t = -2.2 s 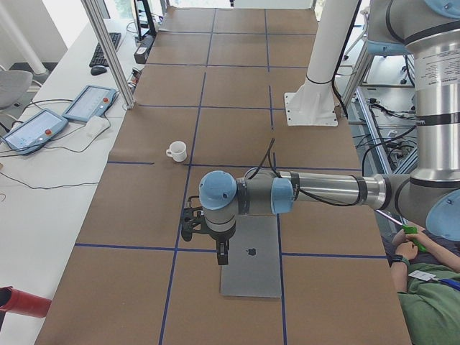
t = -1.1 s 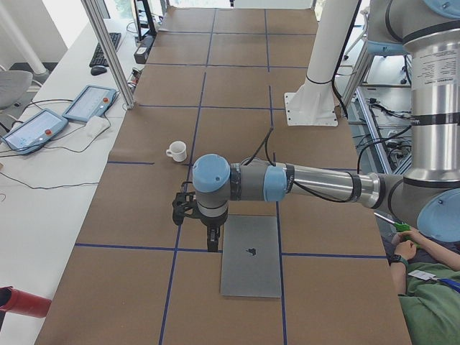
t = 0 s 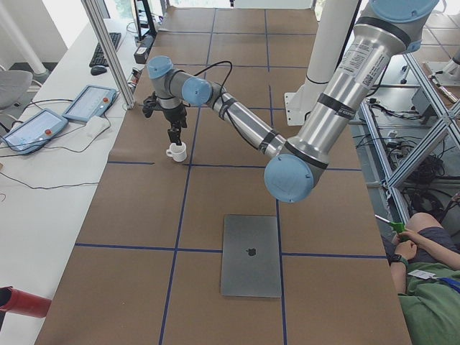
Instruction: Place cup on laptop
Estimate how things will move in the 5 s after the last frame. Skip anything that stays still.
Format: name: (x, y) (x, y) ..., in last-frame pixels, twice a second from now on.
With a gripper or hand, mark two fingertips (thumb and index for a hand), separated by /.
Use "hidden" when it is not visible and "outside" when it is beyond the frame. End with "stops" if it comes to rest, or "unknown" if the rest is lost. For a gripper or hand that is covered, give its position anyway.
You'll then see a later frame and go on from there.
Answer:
white cup: (177, 151) (177, 151) (177, 151) (177, 151) (177, 151) (177, 151) (179, 150) (183, 147) (187, 143) (205, 170) (228, 209)
robot gripper: (176, 145)/(177, 142) (167, 147)/(168, 143) (158, 148)/(159, 145) (160, 152)/(161, 148) (164, 156)/(166, 152) (168, 158)/(169, 155) (170, 155)/(170, 153) (172, 151)/(173, 149) (175, 148)/(176, 146) (193, 176)/(193, 173) (216, 217)/(216, 214)

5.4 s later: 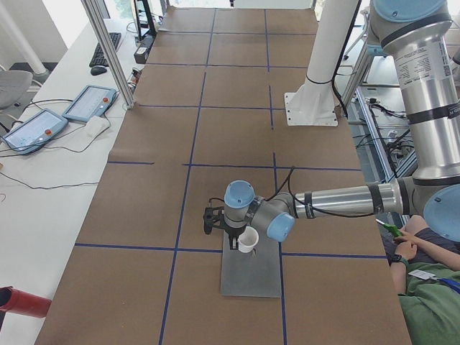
white cup: (247, 239) (247, 244) (248, 248) stops
green-handled tool: (391, 229) (392, 229) (393, 229) hidden hidden hidden hidden (399, 224) stops
robot gripper: (234, 249)/(234, 247) (235, 254)/(235, 251) (236, 259)/(236, 256) (231, 259)/(231, 256) (220, 256)/(220, 252) (209, 253)/(209, 249) (207, 254)/(208, 250) (217, 262)/(217, 257) (222, 263)/(223, 258) stops
human hand on the right: (395, 239)/(397, 231) (395, 238)/(398, 230) (395, 238)/(399, 230) (396, 236)/(400, 231) (396, 233)/(399, 232) stops

